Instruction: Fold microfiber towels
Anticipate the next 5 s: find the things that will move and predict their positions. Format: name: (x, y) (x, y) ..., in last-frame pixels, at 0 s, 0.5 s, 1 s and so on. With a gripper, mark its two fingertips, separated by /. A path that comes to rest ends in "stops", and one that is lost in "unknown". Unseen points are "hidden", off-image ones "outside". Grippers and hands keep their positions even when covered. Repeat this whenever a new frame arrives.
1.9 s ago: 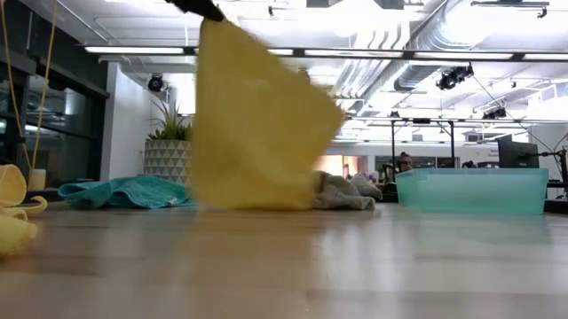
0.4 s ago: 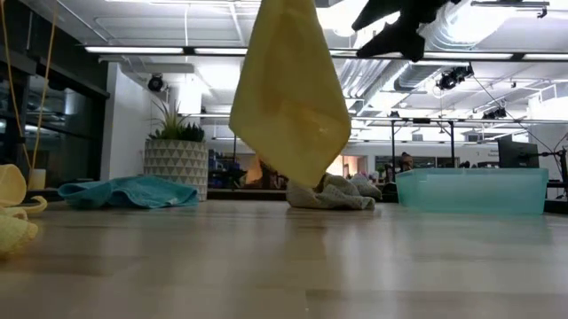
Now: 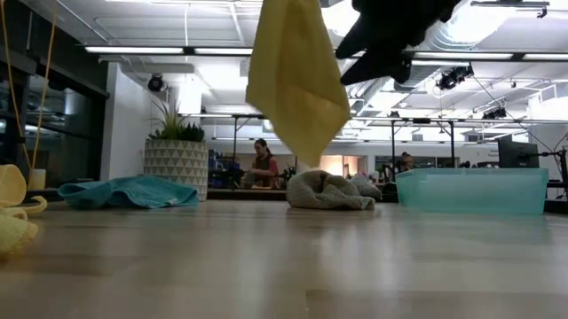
yellow microfiber towel: (297, 69) (295, 18) (300, 18) (310, 32) (315, 54) (303, 113) (292, 162) (288, 174) (283, 186) (280, 196) (280, 196)
robot's left gripper: outside outside outside outside outside outside (286, 57)/(286, 57) (241, 141)/(241, 141) (213, 202)/(213, 202) stops
robot's right gripper: (335, 60)/(340, 84) (293, 32)/(306, 52) outside/(310, 1) outside outside (381, 36)/(390, 59) (411, 108)/(424, 119) (437, 140)/(434, 149) (385, 191)/(377, 185) (363, 190)/(359, 179) (369, 194)/(366, 187)

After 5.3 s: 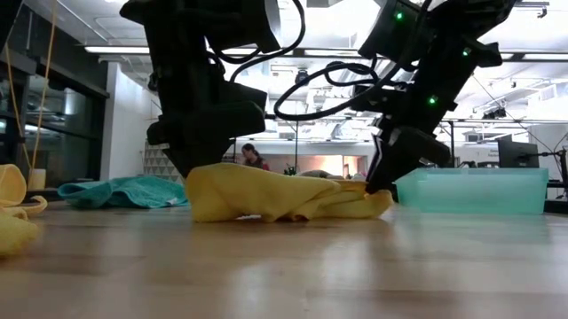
yellow microfiber towel: (280, 196) (294, 183) (299, 140) (275, 126) (241, 164) (239, 172) (238, 181) (233, 185) stops
robot's left gripper: (211, 206)/(211, 206) (208, 194)/(208, 194) (223, 68)/(223, 68) (220, 25)/(220, 25) (174, 106)/(174, 106) (123, 211)/(123, 211) (198, 111)/(198, 111) (186, 123)/(186, 123) stops
robot's right gripper: (368, 193)/(367, 190) (371, 190)/(371, 190) (398, 68)/(398, 68) (389, 11)/(389, 11) (446, 99)/(446, 99) (358, 170)/(358, 170) (326, 142)/(326, 142) (314, 171)/(314, 171) (291, 203)/(291, 203) (293, 189)/(293, 189) (282, 179)/(282, 179)

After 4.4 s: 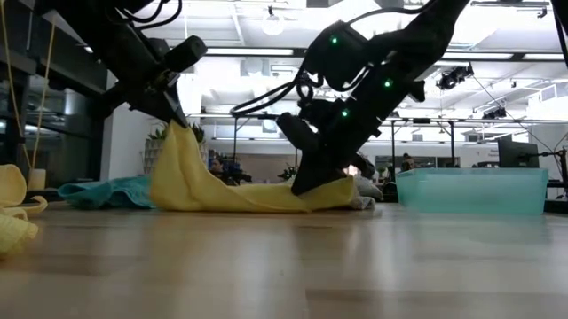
yellow microfiber towel: (233, 187) (233, 187) (234, 187) (239, 187) (245, 189) (244, 192) (245, 192) (245, 192) (264, 192) (275, 202) (266, 203)
robot's left gripper: (185, 127)/(185, 127) (185, 127)/(185, 127) (185, 127)/(185, 127) (185, 127)/(185, 127) (182, 134)/(182, 134) (166, 131)/(166, 131) (171, 130)/(171, 130) (173, 130)/(173, 130) (170, 131)/(170, 131) (173, 155)/(173, 155) (126, 228)/(126, 228)
robot's right gripper: (294, 192)/(294, 192) (280, 169)/(280, 169) (288, 204)/(288, 204) (303, 216)/(303, 216) (392, 241)/(392, 241) (417, 217)/(417, 217) (334, 211)/(334, 211) (347, 229)/(347, 229) (466, 235)/(466, 235) (417, 199)/(417, 199) (386, 200)/(386, 200)

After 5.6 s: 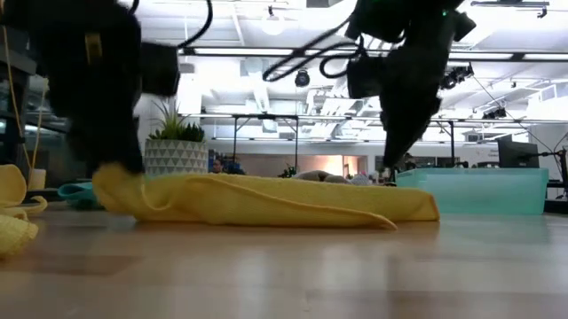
yellow microfiber towel: (264, 200) (254, 198) (252, 198) (285, 216) (319, 219) (317, 219) (305, 220) (293, 221) (284, 222) stops
robot's left gripper: (145, 187)/(147, 179) (206, 130)/(207, 120) (236, 212)/(236, 212) (212, 207)/(212, 207) (217, 184)/(217, 184) (208, 184)/(208, 184) (177, 246)/(177, 246) (156, 242)/(156, 242) (155, 189)/(155, 189) (119, 170)/(115, 168) (98, 214)/(57, 212)
robot's right gripper: (388, 167)/(388, 167) (383, 171)/(383, 171) (358, 221)/(358, 221) (484, 241)/(484, 241) (473, 168)/(473, 168) (384, 166)/(384, 166) (363, 200)/(363, 200) (374, 208)/(374, 208) (370, 168)/(370, 168) (371, 116)/(371, 116) (374, 118)/(374, 118)

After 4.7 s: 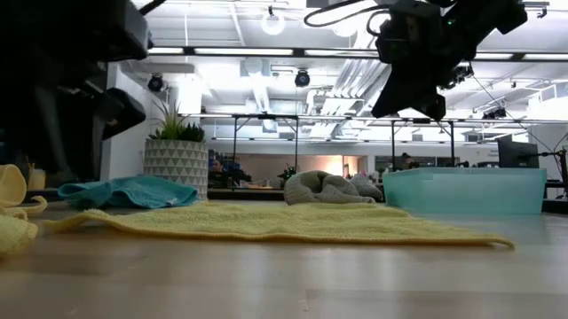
yellow microfiber towel: (284, 222) (284, 222) (281, 222) (293, 222) (293, 222) (291, 222) (284, 218) (275, 198) (273, 169) (270, 182) (267, 195)
robot's left gripper: (93, 185)/(65, 180) (86, 234)/(43, 238) (80, 233)/(62, 238) (111, 206)/(110, 206) (115, 204)/(115, 204) (105, 205)/(105, 205) (82, 207)/(82, 207) (50, 160)/(50, 160) (151, 130)/(151, 130) (156, 163)/(156, 163) (163, 163)/(163, 163)
robot's right gripper: (373, 116)/(373, 116) (376, 120)/(376, 120) (377, 121)/(377, 121) (385, 102)/(385, 103) (502, 105)/(472, 136) (538, 205)/(468, 208) (516, 261)/(479, 250) (502, 180)/(502, 180) (404, 139)/(404, 139) (380, 158)/(380, 158) (365, 170)/(365, 170)

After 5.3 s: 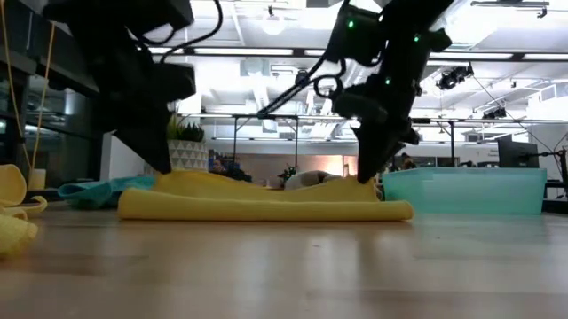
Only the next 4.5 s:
yellow microfiber towel: (265, 202) (260, 202) (241, 207) (241, 207) (241, 207) (241, 208) (242, 208) (246, 209) (254, 215) (254, 199)
robot's left gripper: (167, 173)/(167, 173) (172, 174)/(173, 174) (148, 167)/(154, 170) (154, 146)/(160, 145) (126, 195)/(115, 198) (120, 217)/(107, 225) (122, 218)/(109, 225) (122, 219)/(106, 224) (89, 231)/(71, 233) (72, 213)/(71, 213)
robot's right gripper: (363, 183)/(363, 183) (359, 189)/(359, 189) (346, 183)/(357, 184) (345, 136)/(350, 147) (349, 142)/(347, 153) (347, 147)/(338, 155) (370, 220)/(357, 213) (384, 224)/(379, 221) (434, 235)/(434, 235) (434, 191)/(434, 191)

